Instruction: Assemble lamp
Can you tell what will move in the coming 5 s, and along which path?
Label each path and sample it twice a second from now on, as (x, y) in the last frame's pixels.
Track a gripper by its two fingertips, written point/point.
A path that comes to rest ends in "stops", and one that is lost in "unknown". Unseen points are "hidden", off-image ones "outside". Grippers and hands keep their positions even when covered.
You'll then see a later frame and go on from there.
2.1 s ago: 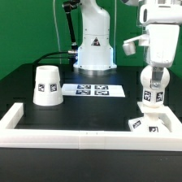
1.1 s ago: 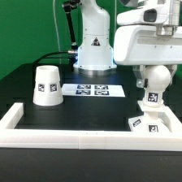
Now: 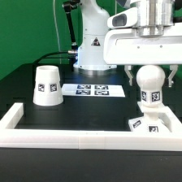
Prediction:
white lamp bulb: (151, 86) (150, 85) (152, 84) (154, 85) (155, 86) stops
gripper: (138, 85)/(165, 86) (138, 85)/(163, 86) (146, 83)/(163, 87) (149, 83)/(163, 88) (147, 84)/(175, 86) (143, 86)/(177, 85) (141, 86)/(172, 82) (143, 87)/(168, 82) (148, 88)/(161, 82) (155, 88)/(156, 82) (157, 89)/(150, 82)

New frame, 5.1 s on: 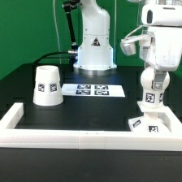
white lamp bulb: (155, 86) (153, 87) (152, 87) (152, 86) (153, 86) (153, 86) (154, 86) (154, 85) (153, 85) (148, 86) (148, 86)
white lamp base: (151, 122) (150, 122) (149, 122) (150, 122) (150, 122) (151, 123) (151, 122) (151, 121) (148, 120) (145, 122) (145, 122)
gripper: (157, 88)/(150, 82) (154, 88)/(150, 83) (146, 87)/(155, 83) (141, 86)/(160, 84) (139, 85)/(165, 85) (139, 85)/(167, 86) (144, 83)/(169, 86) (148, 83)/(166, 87) (155, 82)/(164, 87) (154, 82)/(167, 88) (156, 76)/(176, 82)

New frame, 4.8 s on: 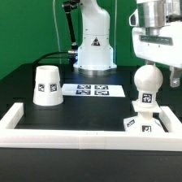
gripper: (155, 79)/(171, 86) (153, 76)/(175, 82) (144, 77)/(170, 83) (112, 74)/(138, 78) (107, 75)/(132, 79) (86, 71)/(111, 74) (66, 67)/(90, 69) (63, 67)/(88, 68) (52, 64)/(77, 65) (49, 70)/(73, 72) (50, 74)/(70, 75)

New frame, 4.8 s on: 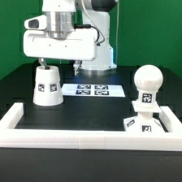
white conical lamp shade: (48, 86) (50, 87) (57, 85) (74, 75) (87, 66) (98, 62) (120, 48) (124, 46) (141, 38) (144, 52) (146, 67)
gripper: (48, 74)/(72, 76) (55, 75)/(64, 75) (64, 75)/(66, 76) (88, 64)/(89, 64) (99, 55)/(100, 55) (112, 49)/(114, 49) (137, 31)/(139, 31) (138, 31)/(140, 31) (155, 22)/(158, 21) (166, 35)/(169, 35) (164, 55)/(167, 55)

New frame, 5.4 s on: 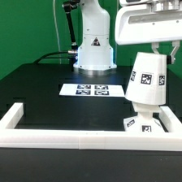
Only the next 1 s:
white lamp bulb: (148, 86) (145, 85) (143, 85)
white lamp base: (145, 122) (142, 121) (139, 121)
white conical lamp shade: (148, 79) (144, 85) (141, 89)
gripper: (165, 63)/(167, 63) (158, 64)/(173, 63) (150, 59)/outside

